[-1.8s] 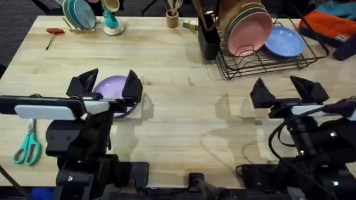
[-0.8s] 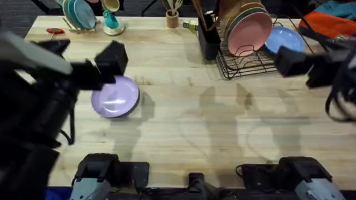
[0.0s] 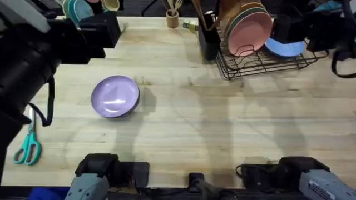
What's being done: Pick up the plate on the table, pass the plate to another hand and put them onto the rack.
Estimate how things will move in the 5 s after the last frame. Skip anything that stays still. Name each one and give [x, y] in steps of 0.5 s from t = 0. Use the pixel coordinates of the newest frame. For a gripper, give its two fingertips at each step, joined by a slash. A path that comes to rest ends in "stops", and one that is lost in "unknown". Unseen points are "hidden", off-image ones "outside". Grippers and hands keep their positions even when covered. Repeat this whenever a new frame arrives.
purple plate: [115, 97] [115, 97] [115, 97] [115, 97] [112, 92] [109, 87] [113, 86] [120, 83] [132, 74] [145, 68] [158, 62]
robot's left gripper: [55, 13]/[103, 14] [50, 51]/[89, 43] [44, 76]/[75, 62] [71, 95]/[95, 81] [78, 101]/[100, 89] [80, 100]/[96, 91] [91, 91]/[91, 91] [93, 79]/[93, 79] [107, 66]/[107, 66] [128, 62]/[128, 62] [142, 55]/[142, 55]
robot's right gripper: [278, 21]/[315, 15] [278, 21]/[315, 15] [278, 20]/[316, 15] [278, 20]/[316, 15] [278, 20]/[316, 15] [278, 20]/[316, 15] [278, 20]/[316, 15] [278, 20]/[316, 15] [279, 17]/[313, 20] [275, 16]/[299, 32] [241, 27]/[261, 40]

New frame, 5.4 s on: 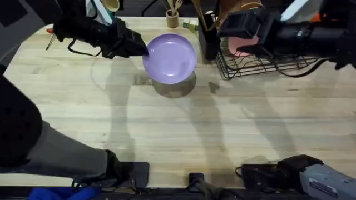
purple plate: [169, 58] [170, 59] [169, 59] [169, 59] [169, 60] [169, 60] [171, 61] [180, 49] [214, 25] [263, 4] [285, 5]
robot's left gripper: [146, 52]/[146, 51] [146, 51]/[146, 51] [146, 51]/[146, 51] [146, 51]/[146, 51] [146, 51]/[146, 51] [144, 54]/[149, 49] [138, 58]/[153, 44] [108, 41]/[124, 22] [99, 40]/[114, 20] [99, 40]/[114, 20] [78, 34]/[105, 20]
robot's right gripper: [221, 30]/[239, 45] [204, 39]/[222, 56] [196, 42]/[215, 57] [185, 51]/[204, 63] [189, 57]/[195, 61] [192, 59]/[192, 59] [193, 59]/[193, 59] [200, 42]/[200, 42] [238, 9]/[238, 9] outside outside

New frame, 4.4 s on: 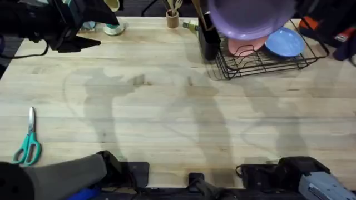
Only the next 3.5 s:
purple plate: [252, 5] [285, 4] [283, 11] [275, 20] [266, 33] [256, 45] stops
robot's left gripper: [99, 40]/[114, 20] [85, 38]/[108, 23] [40, 20]/[81, 9] [31, 19]/[74, 5] [33, 21]/[75, 7] stops
robot's right gripper: outside outside outside [291, 6]/[291, 6] [263, 28]/[263, 28] [256, 34]/[258, 25] [260, 45]/[265, 15] [265, 42]/[282, 9]

